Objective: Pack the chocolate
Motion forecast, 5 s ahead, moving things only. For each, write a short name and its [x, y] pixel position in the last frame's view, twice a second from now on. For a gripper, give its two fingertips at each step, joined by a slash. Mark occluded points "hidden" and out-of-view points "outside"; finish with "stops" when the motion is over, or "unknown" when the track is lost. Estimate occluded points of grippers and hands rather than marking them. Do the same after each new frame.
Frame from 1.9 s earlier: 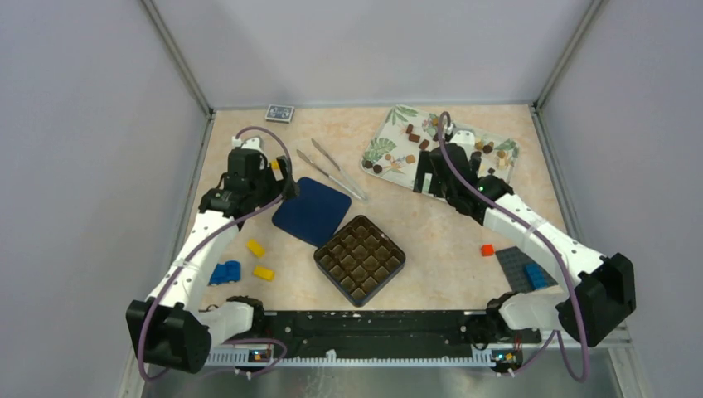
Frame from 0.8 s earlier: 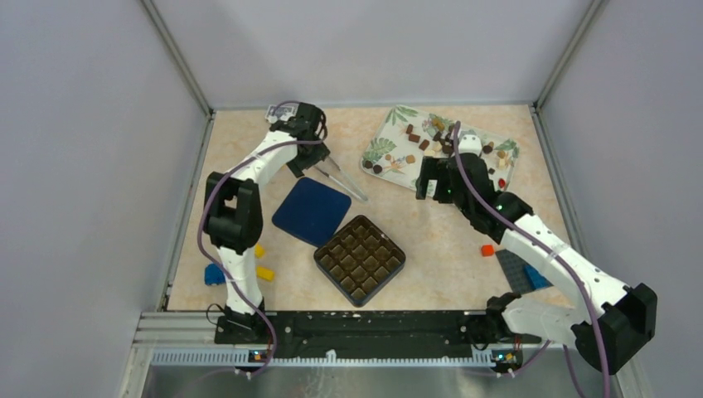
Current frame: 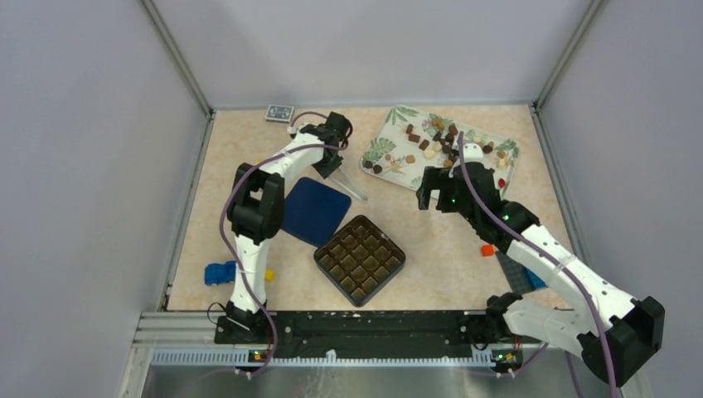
metal tongs: [333, 173] [335, 175] [352, 182] [376, 200] [382, 201] [381, 200] [381, 200] [382, 198] [383, 198] [383, 197] [390, 195]
robot's left gripper: [325, 176]/[330, 171] [329, 179]/[330, 179] [347, 187]/[347, 187] [370, 203]/[372, 201] [370, 202]/[382, 193] [290, 195]/[313, 174] [273, 193]/[301, 175] [274, 197]/[302, 180] [276, 202]/[304, 185] stops
robot's right gripper: [420, 191]/[452, 190] [420, 194]/[452, 193] [420, 195]/[452, 193] [419, 201]/[451, 199] [417, 204]/[448, 201] [388, 196]/[416, 187] [376, 207]/[399, 196] [376, 205]/[392, 197] [375, 204]/[390, 195] [379, 200]/[387, 196] [386, 198]/[390, 195]

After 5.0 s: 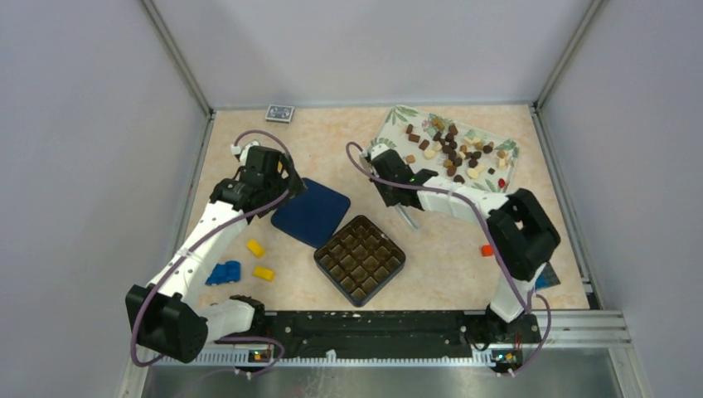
metal tongs: [390, 195] [446, 184] [477, 202] [478, 201] [477, 197] [475, 200] [472, 203] [471, 206] [468, 212] [465, 214] [459, 209]
brown compartmented chocolate box: [359, 259] [359, 259] [359, 259] [359, 259] [359, 259] [376, 248] [394, 237] stops
robot's left gripper: [274, 204]/[302, 187] [289, 217]/[317, 206] [295, 229]/[324, 220] [310, 264]/[335, 258] [331, 281]/[353, 274] [349, 269]/[370, 261] [366, 247]/[387, 245] [333, 213]/[361, 211] [334, 224]/[362, 220] stops
robot's right gripper: [387, 195]/[391, 193] [442, 177]/[447, 176] [474, 201]/[480, 201] [473, 201]/[480, 201] [472, 197]/[479, 197] [475, 201]/[484, 202] [469, 206]/[481, 207] [468, 211]/[480, 211] [463, 219]/[474, 219] [460, 223]/[468, 223] [459, 210]/[467, 210]

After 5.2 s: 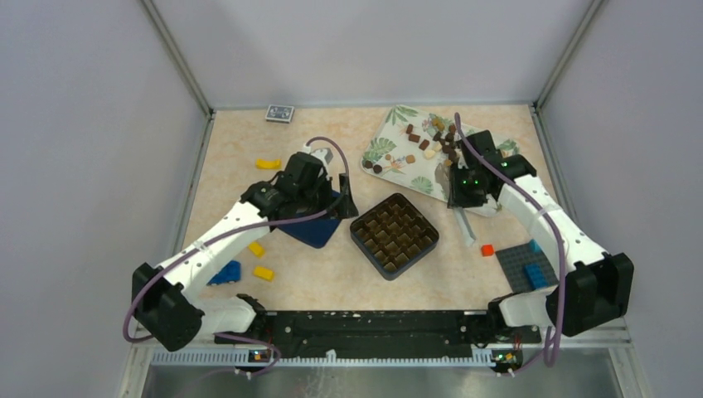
metal tongs: [455, 203] [429, 215] [424, 222] [423, 224] [423, 224] [430, 218] [453, 199] [459, 204] [464, 210] [459, 206] [458, 204]
caramel-coloured chocolate: [443, 170] [403, 182] [398, 193] [398, 197] [397, 201] [397, 208] stops
robot's left gripper: [326, 213]/[356, 212] [304, 210]/[332, 199] [305, 213]/[332, 202] [306, 213]/[334, 202] [307, 213]/[334, 201] [307, 213]/[334, 201] [306, 212]/[333, 201] [304, 210]/[331, 199] stops
robot's right gripper: [451, 205]/[459, 205] [424, 217]/[431, 216] [420, 226]/[427, 224] [421, 226]/[427, 224] [419, 226]/[429, 224] [419, 225]/[429, 223] [443, 198]/[453, 197] [462, 215]/[472, 216] [459, 216]/[470, 216] [456, 212]/[467, 212] [454, 209]/[466, 207]

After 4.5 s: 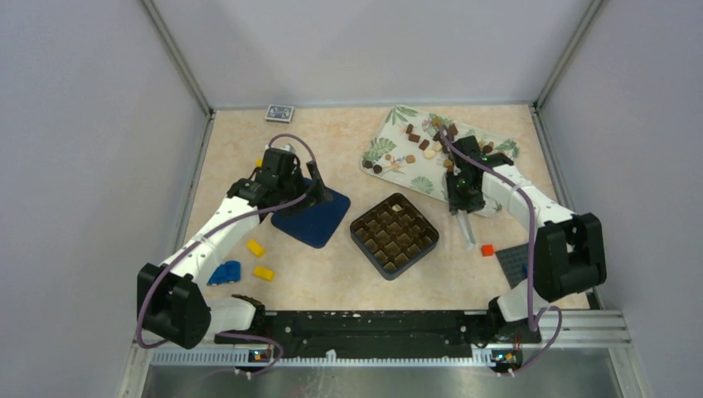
metal tongs: [459, 206] [458, 204] [454, 205] [438, 216] [422, 228] [417, 231] [417, 236] [417, 236] [416, 231] [412, 209] [405, 187]
cream-coloured chocolate: [450, 170] [449, 170] [442, 172] [417, 186] [391, 199] [385, 202] [386, 209] [385, 213] stops
robot's left gripper: [303, 209]/[330, 197] [302, 208]/[329, 196] [301, 208]/[328, 196] [296, 207]/[323, 195] [294, 206]/[321, 194] [294, 206]/[321, 193] [295, 206]/[322, 193] [295, 207]/[322, 195] [295, 209]/[322, 197] [292, 208]/[319, 195] [290, 212]/[317, 199]
robot's right gripper: [455, 212]/[466, 211] [454, 209]/[466, 207] [454, 207]/[463, 205] [441, 199]/[450, 197] [418, 229]/[426, 225] [412, 235]/[420, 231] [415, 239]/[423, 235] [413, 237]/[421, 233] [413, 237]/[423, 232] [406, 214]/[416, 210] [400, 186]/[409, 183]

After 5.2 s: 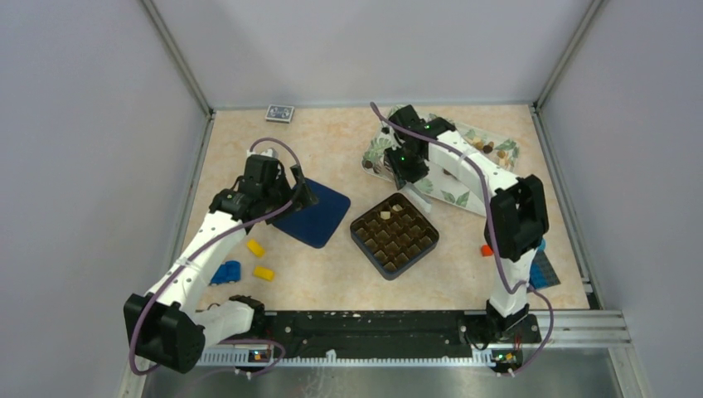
metal tongs: [401, 183] [400, 183] [400, 182] [401, 182] [403, 185] [407, 187] [409, 186] [418, 187] [416, 218] [413, 237] [409, 237]
round dark chocolate: [377, 168] hidden hidden hidden hidden hidden hidden hidden [381, 186] [375, 210] [373, 214]
robot's right gripper: [399, 187]/[409, 183] [396, 186]/[407, 181] [400, 186]/[408, 182] [401, 188]/[411, 183] [403, 191]/[412, 186] [411, 191]/[421, 185] [412, 192]/[418, 188] [420, 179]/[427, 175] [412, 226]/[418, 221] [409, 239]/[416, 235] [407, 241]/[413, 236]

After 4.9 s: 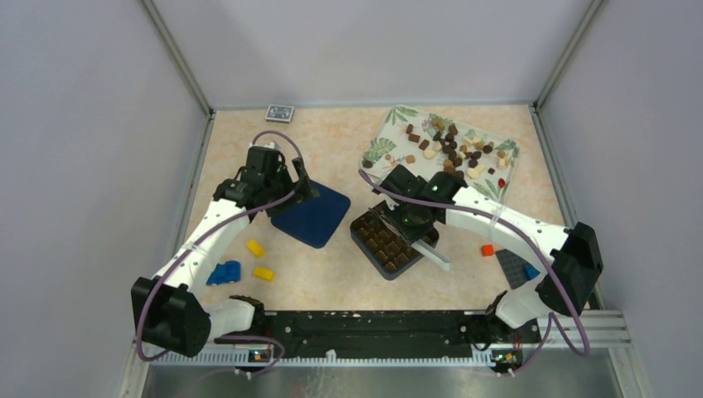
metal tongs: [410, 237] [407, 231] [405, 218] [399, 187] [392, 177] [390, 176] [390, 174] [391, 174] [393, 174] [405, 184] [402, 239]
round dark chocolate: [367, 164] [367, 164] [367, 164] [367, 164] [367, 164] hidden hidden hidden hidden [377, 155] [366, 218]
robot's right gripper: [407, 241]/[413, 236] [405, 242]/[414, 235] [401, 220]/[409, 215] [398, 187]/[406, 184] [389, 180]/[397, 176] [390, 183]/[399, 179] [389, 179]/[399, 174] [391, 182]/[399, 177] [394, 177]/[399, 173] [402, 188]/[408, 184] [400, 242]/[406, 237]

